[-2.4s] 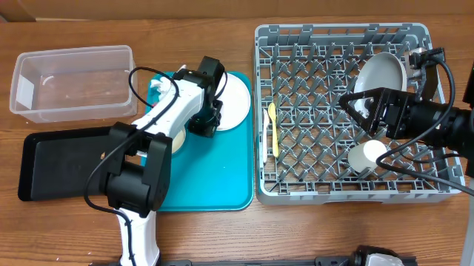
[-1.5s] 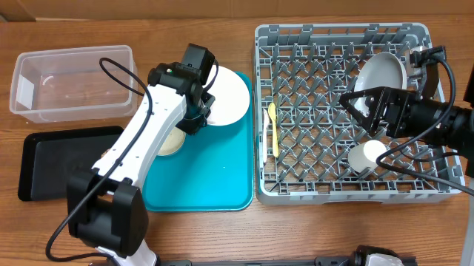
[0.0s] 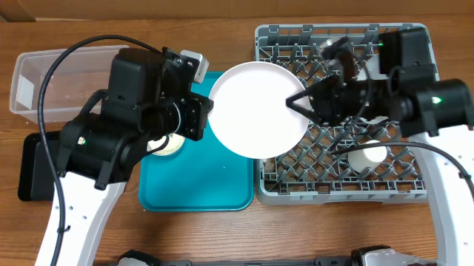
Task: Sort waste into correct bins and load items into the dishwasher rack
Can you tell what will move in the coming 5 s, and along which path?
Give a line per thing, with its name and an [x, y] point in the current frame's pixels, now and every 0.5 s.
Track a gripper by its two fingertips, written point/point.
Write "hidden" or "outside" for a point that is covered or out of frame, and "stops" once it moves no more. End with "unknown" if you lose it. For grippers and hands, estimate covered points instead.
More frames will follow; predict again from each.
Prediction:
pale pink plate: [259, 110] [267, 103] [346, 69] [363, 76] [359, 94] stops
small white bowl: [167, 137] [167, 137] [167, 137] [167, 137] hidden [167, 137] [167, 137] [167, 137] [162, 137] [155, 137] [114, 134]
white rice: [167, 139] [167, 139] [167, 139] [167, 139] hidden [167, 139] [167, 139] [167, 139] [163, 139] [156, 138] [112, 138]
robot's left gripper: [211, 104]/[211, 104] [184, 97]/[226, 110] [155, 91]/[205, 106] [155, 97]/[204, 111] [155, 99]/[204, 113] [148, 116]/[196, 116] [159, 121]/[189, 118] [175, 131]/[194, 131] [186, 135]/[189, 135] [179, 139]/[179, 139] [136, 120]/[136, 120]
robot's right gripper: [286, 104]/[293, 99] [300, 99]/[301, 98] [381, 70]/[384, 70] [380, 78]/[383, 78] [364, 84]/[406, 84] [345, 78]/[388, 78] [322, 93]/[356, 92] [324, 104]/[357, 104] stops

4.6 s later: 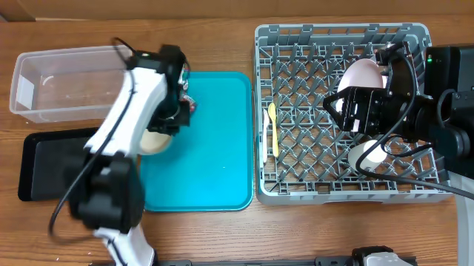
small white bowl: [154, 137] [104, 134] [84, 145] [72, 152] [66, 150] [66, 147] [64, 145] [64, 143] [103, 119] [184, 87] [267, 69]
white rice: [154, 138] [101, 137] hidden hidden [77, 179] [80, 178] [80, 177] [80, 177] [79, 176] stops
robot's left gripper: [173, 134]/[173, 134] [122, 120]/[122, 120] [82, 141]/[82, 141] [85, 150]/[85, 150] [75, 149]/[75, 149] [74, 150]/[74, 149] [73, 149]/[73, 149] [72, 148]/[72, 148] [109, 133]/[109, 133] [228, 101]/[228, 101] [269, 89]/[269, 89]
robot's right gripper: [325, 105]/[358, 105] [325, 104]/[358, 105] [325, 104]/[358, 104] [325, 105]/[358, 105] [325, 104]/[358, 105] [325, 104]/[358, 105] [325, 105]/[358, 105] [325, 105]/[358, 106] [326, 104]/[358, 105] [340, 90]/[378, 92] [354, 90]/[394, 94]

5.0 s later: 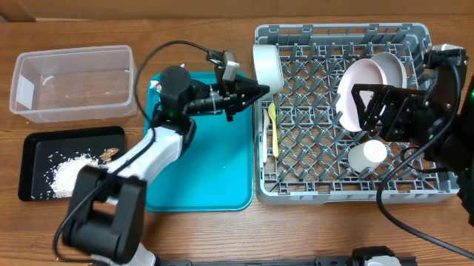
small white bowl: [267, 69] [268, 78] [268, 85] stops
red wrapper: [176, 96] [176, 96] [176, 96] [176, 96] hidden hidden hidden hidden [159, 56] hidden hidden
robot's left gripper: [269, 89]/[269, 89] [268, 91]/[268, 92] [268, 95]/[270, 97] [252, 89]/[261, 100] [241, 83]/[251, 89] [216, 78]/[247, 86] [160, 104]/[190, 98] [175, 109]/[177, 109] [158, 77]/[158, 77] [96, 85]/[118, 75] [153, 78]/[182, 76]
robot's right gripper: [354, 90]/[394, 94] [354, 91]/[394, 95] [353, 93]/[394, 98] [356, 94]/[397, 100] [355, 95]/[398, 100] [355, 98]/[398, 104] [355, 98]/[398, 104] [354, 101]/[397, 107] stops

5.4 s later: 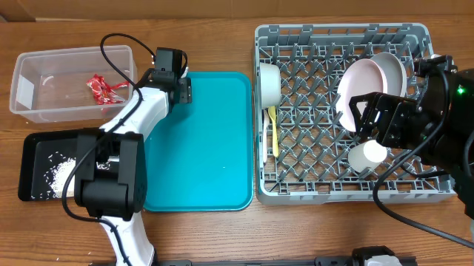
red wrapper: [106, 90] [107, 90] [106, 91] [96, 91] hidden [93, 90] stops
crumpled white napkin: [170, 86] [148, 73] [114, 59] [118, 90] stops
robot's left gripper: [154, 89]/[181, 89] [177, 97]/[177, 97] [98, 70]/[99, 70] [98, 82]/[131, 73] [102, 104]/[156, 115] [92, 114]/[148, 122] stops
robot's right gripper: [351, 103]/[394, 110] [351, 103]/[394, 110] [351, 105]/[394, 112] [351, 101]/[395, 108] [366, 113]/[416, 115] [363, 114]/[412, 116] [361, 119]/[414, 112] [347, 116]/[399, 99] [326, 163]/[367, 149] [320, 157]/[358, 146] [320, 157]/[358, 146]

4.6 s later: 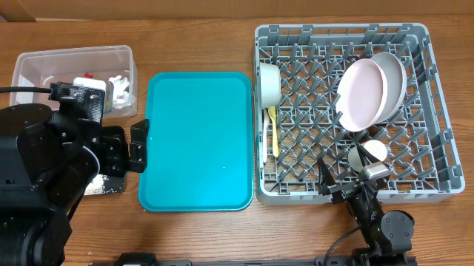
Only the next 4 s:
robot's left gripper: [92, 115]/[148, 123] [92, 115]/[148, 123] [92, 115]/[148, 123] [80, 111]/[138, 118] [86, 142]/[140, 144] [105, 149]/[152, 148] [118, 156]/[160, 156] stops

